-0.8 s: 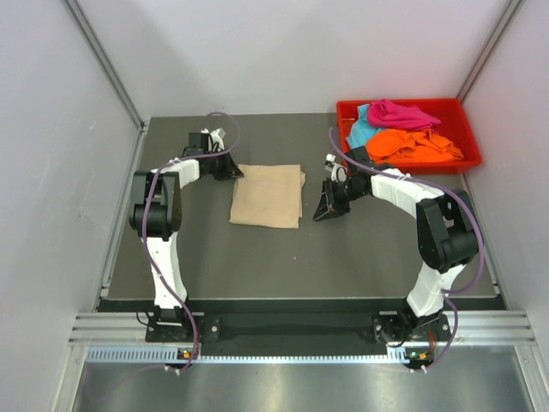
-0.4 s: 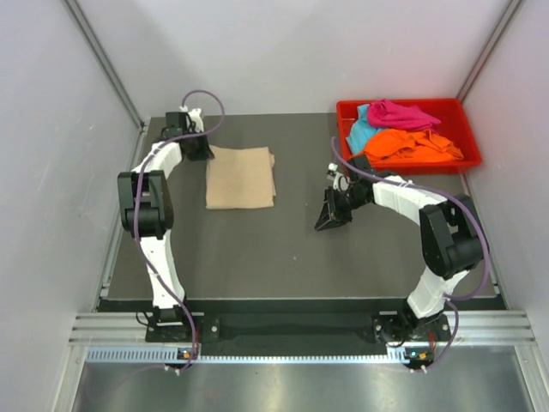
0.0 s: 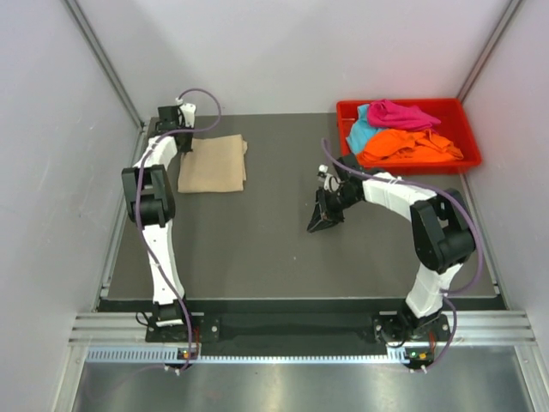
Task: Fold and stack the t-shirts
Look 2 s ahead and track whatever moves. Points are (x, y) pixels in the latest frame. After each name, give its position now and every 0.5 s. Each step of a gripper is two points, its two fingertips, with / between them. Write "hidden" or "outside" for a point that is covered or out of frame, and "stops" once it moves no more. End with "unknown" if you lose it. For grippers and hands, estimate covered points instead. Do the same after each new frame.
folded tan t-shirt: (213, 164) (189, 155) (177, 147) (173, 143) (172, 143)
robot's left gripper: (187, 147)/(187, 147) (159, 137)/(159, 137) (155, 130)/(155, 130) (147, 121)/(153, 124) (158, 118)/(184, 120)
robot's right gripper: (308, 230)/(309, 231) (301, 222)/(302, 222) (296, 220)/(297, 221) (297, 222)/(298, 222) (311, 229)/(312, 229)

